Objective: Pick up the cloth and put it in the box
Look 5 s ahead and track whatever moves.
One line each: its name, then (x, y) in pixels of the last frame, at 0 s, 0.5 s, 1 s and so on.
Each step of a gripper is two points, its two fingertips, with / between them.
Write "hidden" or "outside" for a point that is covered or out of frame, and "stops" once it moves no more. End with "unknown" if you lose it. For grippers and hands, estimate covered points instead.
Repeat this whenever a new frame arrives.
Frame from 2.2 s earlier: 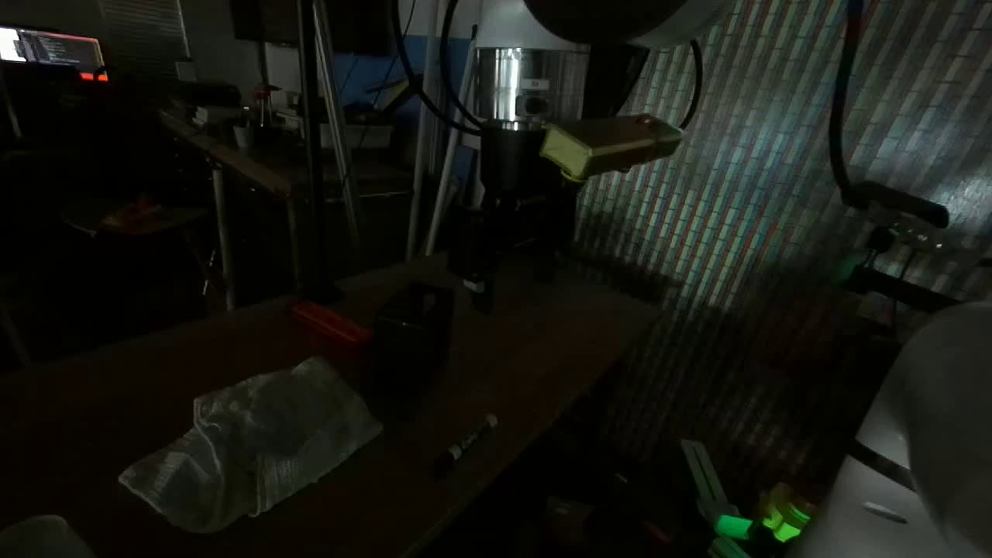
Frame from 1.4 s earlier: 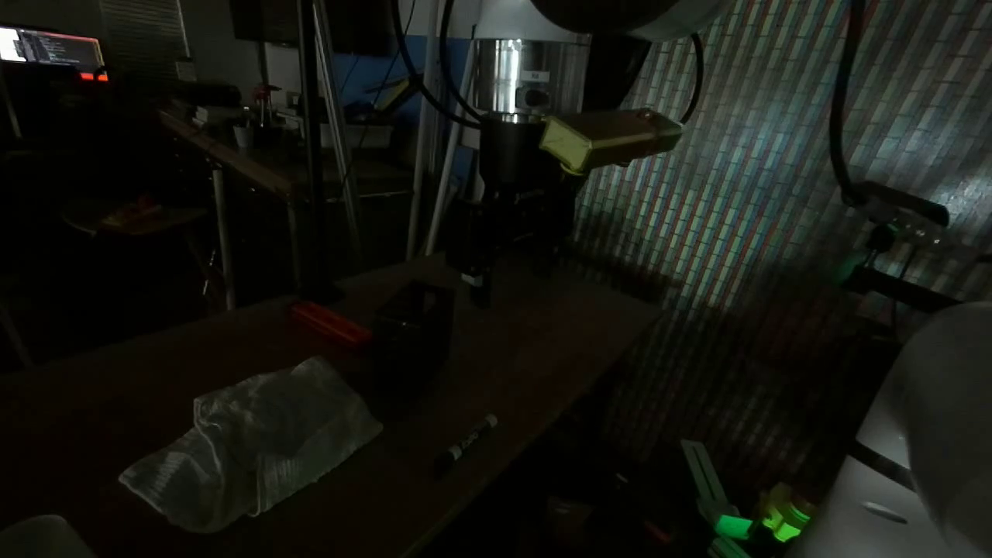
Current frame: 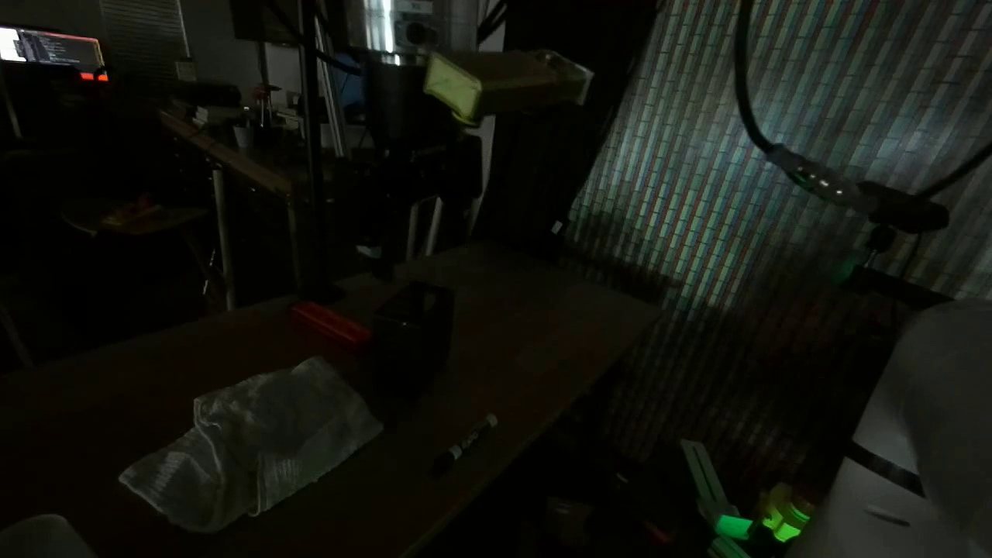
white cloth: (256, 443) (256, 443) (256, 443) (256, 443) (250, 451) (243, 460) (236, 470) (285, 397) (338, 325) (408, 268) (419, 288)
black robot gripper: (380, 281)/(459, 250) (274, 226)/(363, 205) (217, 310)/(307, 278) (222, 384)/(299, 345) (226, 412)/(281, 382) (227, 428)/(259, 411) (228, 445)/(237, 440) (271, 362)/(280, 357) (319, 282)/(328, 278) (395, 233)/(404, 230) (408, 262)/(417, 259)

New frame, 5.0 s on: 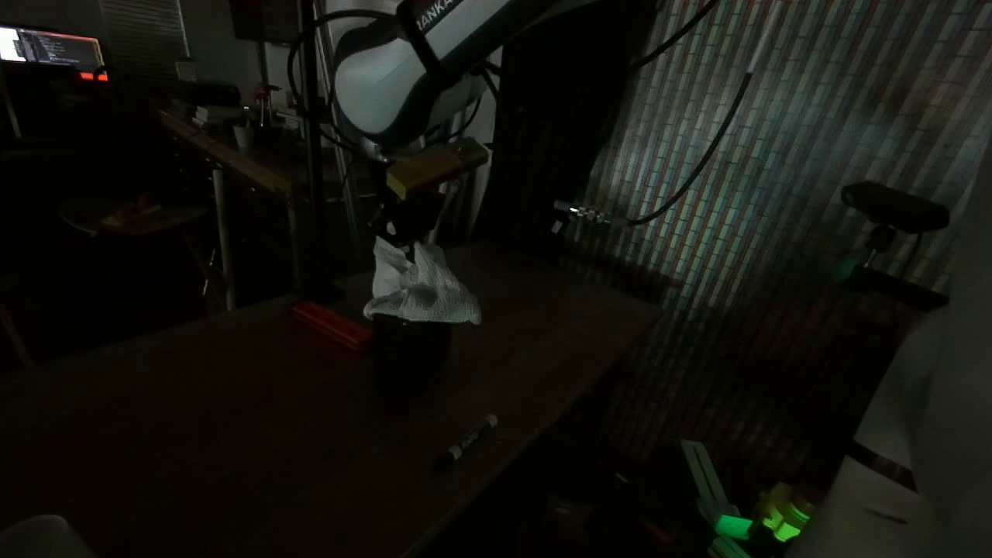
white cloth: (419, 288) (426, 301) (434, 313) (420, 319) (406, 322) (397, 331) (385, 346) (377, 350) (378, 279) (373, 267) (368, 269)
black box: (412, 336) (417, 342) (422, 349) (414, 354) (405, 355) (396, 361) (385, 374) (379, 379) (386, 296) stops
black robot gripper: (408, 262)/(417, 259) (414, 283)/(423, 280) (422, 300)/(431, 297) (404, 311)/(414, 308) (386, 324)/(396, 321) (381, 350)/(390, 347) (376, 375)/(385, 372) (371, 381)/(380, 378) (372, 308)/(381, 305) (365, 295)/(376, 291) (356, 300)/(379, 291)

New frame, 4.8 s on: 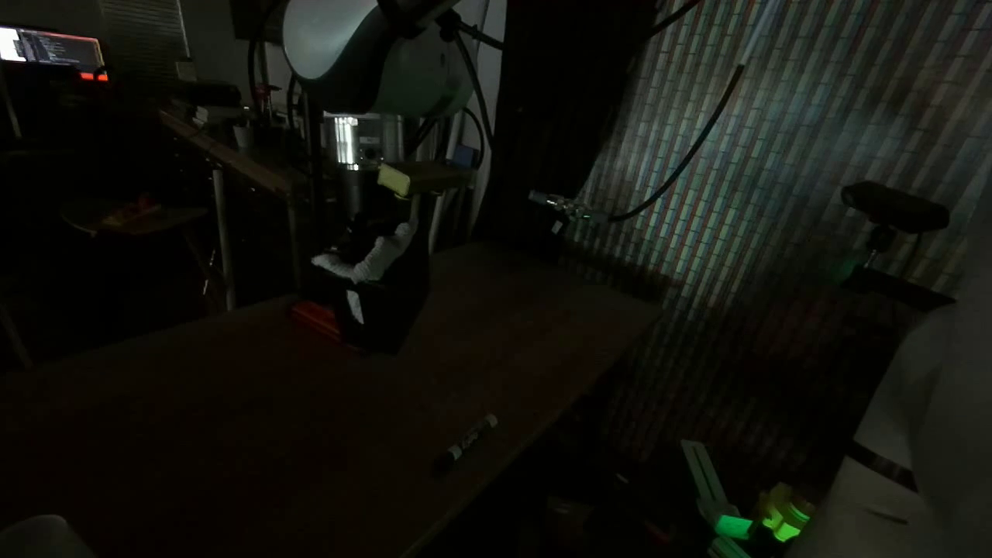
white cloth: (369, 270) (367, 268) (369, 273) (371, 277) (369, 294) (362, 334) (360, 347) stops
black box: (381, 291) (381, 290) (381, 296) (381, 302) (377, 318) (369, 355) (366, 367) stops
black robot gripper: (360, 299)/(374, 293) (351, 302)/(387, 287) (350, 305)/(390, 289) (349, 309)/(393, 291) (344, 311)/(395, 291) (339, 309)/(395, 288) (344, 312)/(381, 297) (351, 313)/(370, 304) (356, 309)/(367, 305) (355, 323)/(362, 320) (351, 341)/(359, 338)

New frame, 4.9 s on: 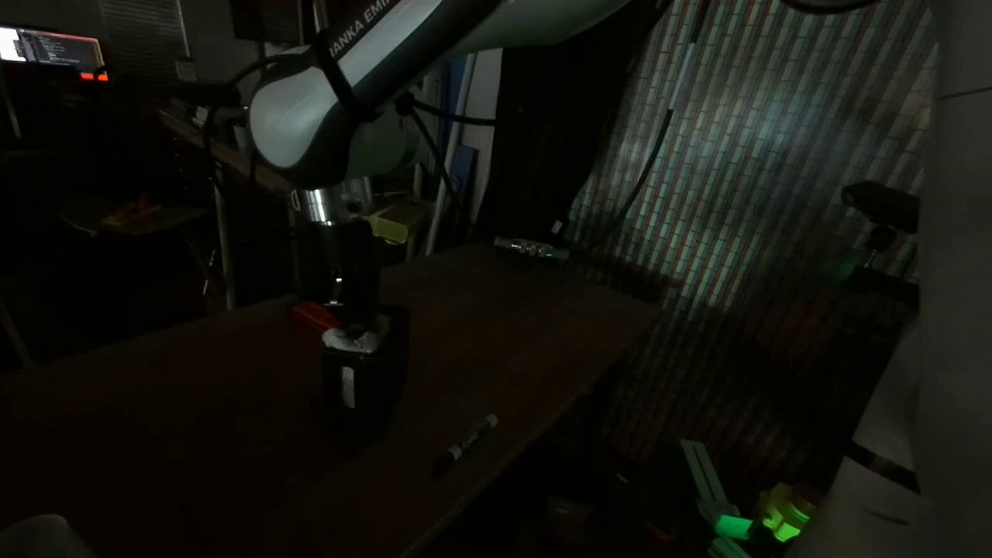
white cloth: (360, 347) (351, 366) stops
black robot gripper: (352, 336)/(360, 333) (345, 374)/(352, 371) (344, 359)/(351, 356) (343, 340)/(351, 336) (334, 327)/(342, 324) (310, 333)/(318, 330) (307, 340)/(315, 337) (316, 343)/(323, 340) (323, 345)/(331, 342) (330, 343)/(338, 340) (334, 356)/(341, 353)

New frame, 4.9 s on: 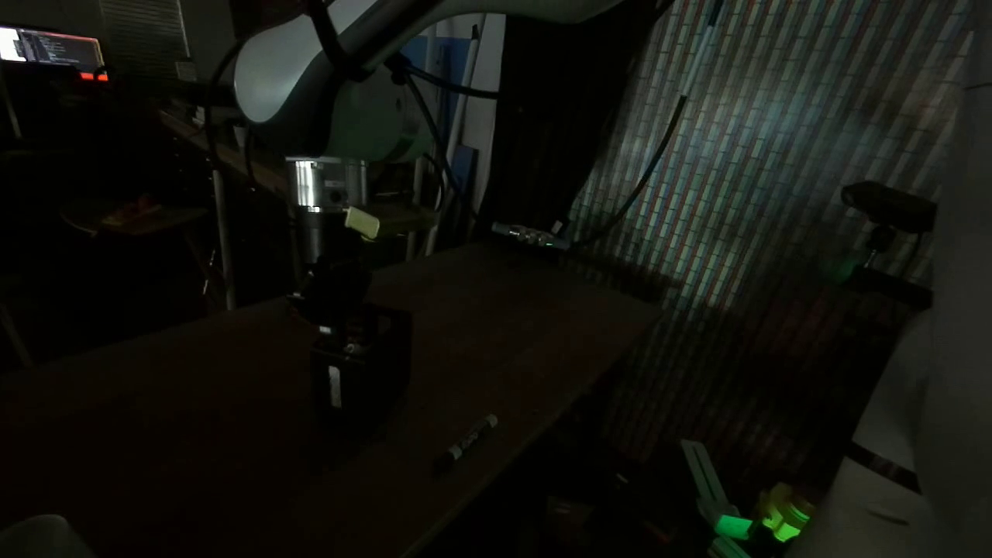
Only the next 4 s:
black robot gripper: (333, 355)/(341, 352) (336, 365)/(344, 362) (336, 374)/(344, 371) (336, 383)/(344, 380) (336, 392)/(344, 389) (330, 393)/(338, 390) (331, 375)/(339, 372) (343, 330)/(350, 327) (351, 291)/(359, 288)

